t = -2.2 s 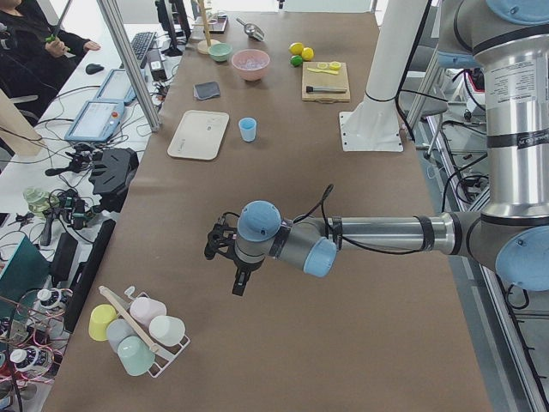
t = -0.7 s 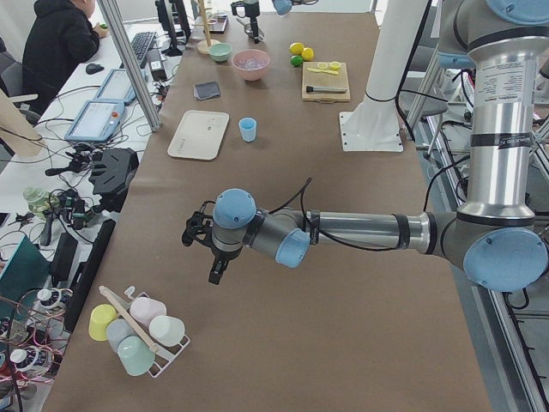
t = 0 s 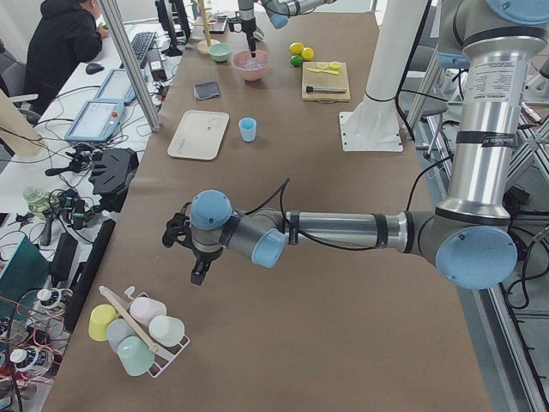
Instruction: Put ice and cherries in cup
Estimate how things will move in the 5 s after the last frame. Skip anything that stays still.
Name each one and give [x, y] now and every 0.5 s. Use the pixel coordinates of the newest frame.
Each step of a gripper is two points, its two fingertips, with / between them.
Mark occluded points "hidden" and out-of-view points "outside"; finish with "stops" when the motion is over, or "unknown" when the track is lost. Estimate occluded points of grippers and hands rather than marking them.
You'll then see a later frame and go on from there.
robot's right gripper: [255, 57]/[252, 50] [251, 62]/[249, 55] [253, 66]/[250, 58] [253, 69]/[250, 61] [253, 70]/[250, 62] [252, 70]/[250, 63] [252, 70]/[249, 63] [252, 71]/[249, 64] [251, 71]/[250, 66] [251, 70]/[249, 66] [243, 65]/[242, 61]

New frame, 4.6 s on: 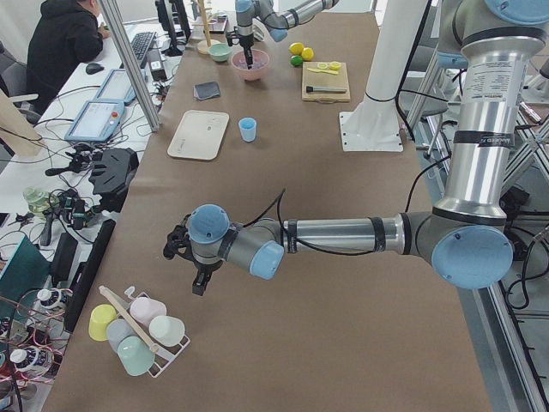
clear ice cube: [250, 66] [242, 69] [241, 82] [245, 100] [248, 117] hidden hidden hidden hidden hidden hidden
robot's right gripper: [250, 69]/[248, 64] [241, 67]/[240, 63] [243, 90]/[243, 87] [249, 115]/[248, 110] [248, 120]/[248, 114] [250, 123]/[250, 116] [242, 117]/[243, 107] [235, 82]/[234, 73] [249, 60]/[246, 52] [254, 59]/[251, 51] [255, 64]/[252, 56]

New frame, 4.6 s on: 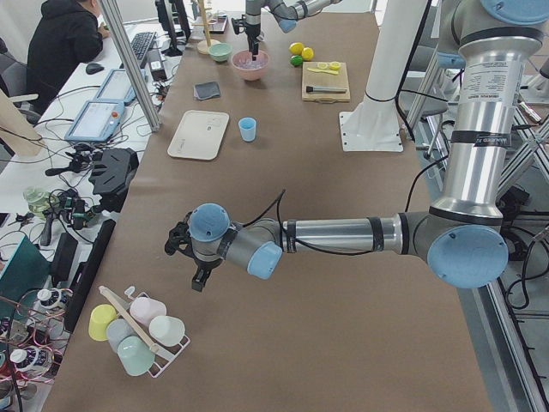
clear ice cube: [254, 66] [254, 66] [254, 66] [254, 66] [254, 66] [253, 67] [247, 76] [241, 85] [238, 95] [241, 106] [245, 115]
robot's right gripper: [255, 60]/[252, 52] [254, 65]/[251, 56] [254, 68]/[251, 59] [255, 69]/[252, 61] [255, 68]/[253, 63] [254, 67]/[253, 65] [245, 63]/[244, 61] [238, 83]/[238, 80] [240, 98]/[240, 95] [243, 109]/[243, 106] [243, 117]/[244, 114]

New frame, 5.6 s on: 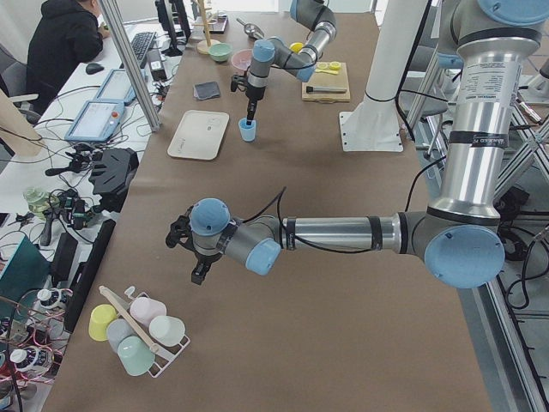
dark red cherries: hidden hidden [224, 223] [224, 223] [224, 223] [224, 223] [220, 211] [217, 189] [218, 145] [231, 135] [244, 125]
robot's left gripper: [201, 278]/[215, 252] [198, 258]/[212, 234] [209, 224]/[221, 203] [213, 223]/[225, 204] [219, 229]/[230, 211] [221, 231]/[228, 220] [222, 227]/[225, 223] [215, 187]/[217, 184] [224, 140]/[225, 137] [238, 123]/[239, 120] [247, 121]/[248, 119]
robot's right gripper: [249, 125]/[250, 119] [243, 118]/[245, 106] [239, 80]/[238, 70] [249, 37]/[244, 29] [263, 13]/[257, 6] [271, 7]/[264, 1] [277, 6]/[269, 0] stops

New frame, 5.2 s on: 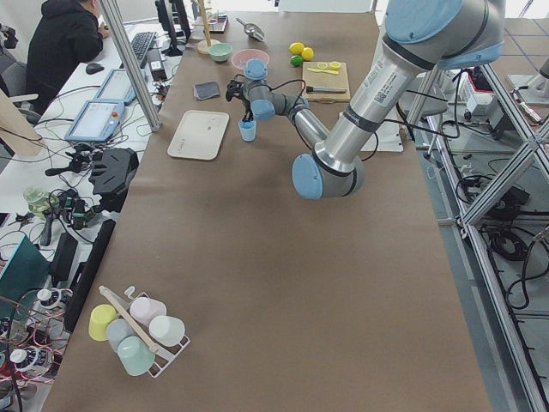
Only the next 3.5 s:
robot's left gripper: [249, 122]/[250, 119] [249, 125]/[252, 118] [232, 137]/[240, 121] [190, 176]/[201, 157] [174, 234]/[190, 211] [216, 273]/[228, 244] [216, 273]/[229, 245] [212, 279]/[226, 250]

